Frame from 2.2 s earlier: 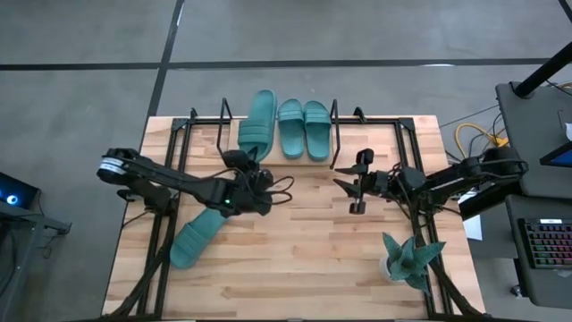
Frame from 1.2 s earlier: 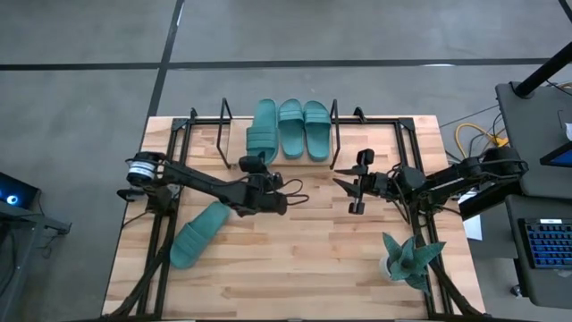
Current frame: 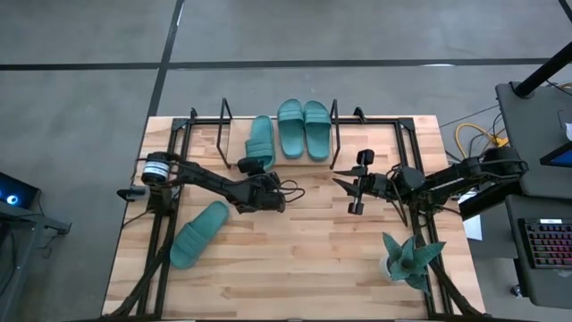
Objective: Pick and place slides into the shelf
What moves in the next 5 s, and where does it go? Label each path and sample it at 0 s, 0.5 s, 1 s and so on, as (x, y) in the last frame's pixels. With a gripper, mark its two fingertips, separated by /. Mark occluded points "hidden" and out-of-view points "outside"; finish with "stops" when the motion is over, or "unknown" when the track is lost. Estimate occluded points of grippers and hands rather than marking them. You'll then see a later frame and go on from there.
teal slide sandal: (260, 144) (263, 144) (266, 144) (269, 144) (272, 146) (273, 148) stops
robot's left gripper: (264, 162)/(265, 163) (269, 164)/(269, 165) (272, 164)/(273, 165) (274, 162)/(274, 163) (276, 166)/(277, 168) (278, 169)/(281, 178) (279, 172)/(282, 184) (277, 177)/(280, 190) (268, 193)/(268, 206) (234, 205)/(235, 218) (219, 222)/(220, 234)

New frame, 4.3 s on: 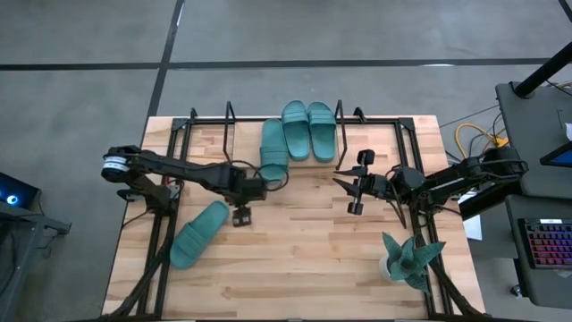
teal slide sandal: (198, 235) (198, 235) (198, 235) (198, 235) (198, 236) (197, 237) (204, 235) (229, 212) (254, 187) (268, 165) (274, 162)
robot's left gripper: (251, 198)/(252, 211) (224, 219)/(225, 231) (206, 226)/(209, 237) (204, 231)/(207, 242) (202, 238)/(203, 250) (199, 245)/(200, 250) (206, 250)/(206, 250) (226, 236)/(226, 236) (253, 210)/(253, 210) (271, 183)/(271, 183) (284, 180)/(284, 180)
robot's right gripper: (333, 177)/(334, 173) (332, 177)/(334, 173) (332, 178)/(333, 173) (332, 177)/(333, 173) (332, 178)/(333, 173) (332, 178)/(333, 173) (332, 177)/(334, 173) (331, 194)/(332, 186) (312, 207)/(310, 192) (296, 194)/(298, 179) (296, 186)/(299, 172)

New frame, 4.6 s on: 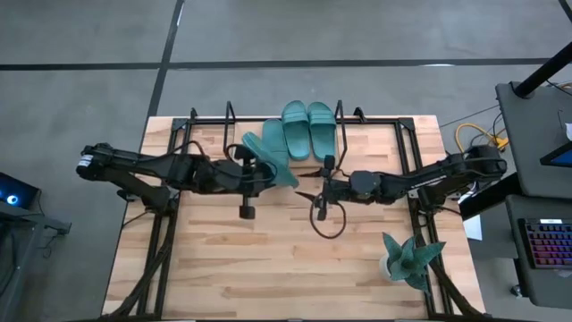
teal slide sandal: (270, 161) (274, 163) (279, 164) (282, 166) (282, 167) (280, 169) (279, 165) (293, 148) (294, 142) (295, 142) (300, 137)
robot's left gripper: (273, 180)/(273, 180) (286, 182)/(286, 182) (287, 184)/(287, 184) (287, 185)/(287, 185) (289, 185)/(289, 186) (278, 172)/(277, 184) (243, 165)/(245, 178) (236, 159)/(240, 168) (247, 168)/(248, 173) (258, 175)/(257, 178) (272, 180)/(273, 184)
robot's right gripper: (295, 191)/(298, 177) (296, 186)/(299, 172) (296, 187)/(300, 173) (297, 187)/(300, 176) (299, 182)/(299, 180) (299, 183)/(299, 181) (296, 175)/(297, 173) (297, 171)/(297, 169) (298, 164)/(298, 162) (298, 164)/(298, 162) (302, 158)/(302, 156)

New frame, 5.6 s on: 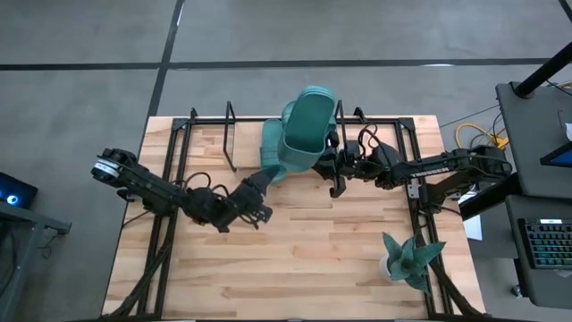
teal slide sandal: (307, 129) (308, 127) (308, 129) (305, 126) (290, 114) (273, 106) (267, 106) (279, 120) (262, 128) (254, 137) (251, 144)
robot's left gripper: (272, 164)/(272, 164) (279, 158)/(278, 157) (284, 157)/(284, 155) (285, 155)/(285, 154) (279, 148)/(279, 148) (265, 141)/(265, 141) (261, 136)/(262, 137) (273, 145)/(274, 146) (259, 148)/(259, 149) (253, 156)/(253, 157) (253, 164)/(253, 165)
robot's right gripper: (305, 158)/(304, 156) (305, 157)/(305, 156) (305, 159)/(305, 157) (304, 159)/(304, 157) (305, 162)/(304, 153) (305, 167)/(304, 155) (301, 175)/(300, 165) (306, 174)/(305, 163) (306, 187)/(305, 175) stops

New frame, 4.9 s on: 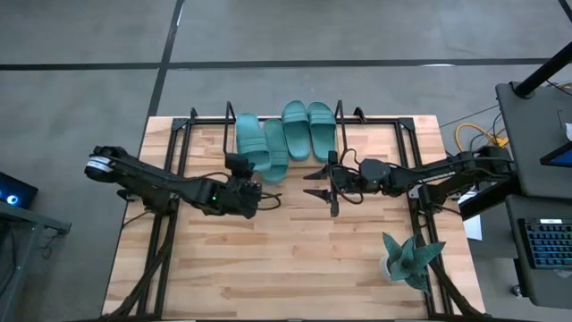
teal slide sandal: (252, 143) (246, 147) (247, 150) stops
robot's left gripper: (255, 164)/(255, 165) (248, 168)/(248, 169) (248, 174)/(248, 174) (245, 174)/(245, 175) (246, 175)/(246, 178) (248, 175)/(249, 185) (249, 176)/(251, 191) (256, 190)/(254, 206) (261, 167)/(261, 167) (233, 173)/(233, 174) (216, 182)/(216, 183)

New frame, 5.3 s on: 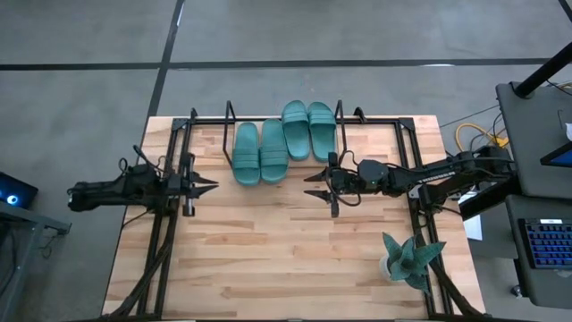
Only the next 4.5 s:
robot's left gripper: (217, 184)/(217, 185) (225, 188)/(225, 189) (226, 187)/(226, 188) (227, 188)/(227, 189) (228, 188)/(228, 189) (229, 188)/(229, 189) (227, 188)/(227, 189) (226, 194)/(226, 195) stops
robot's right gripper: (303, 190)/(303, 181) (304, 191)/(304, 182) (297, 194)/(297, 185) (318, 184)/(318, 183) (352, 200)/(352, 200) (359, 193)/(359, 193) stops

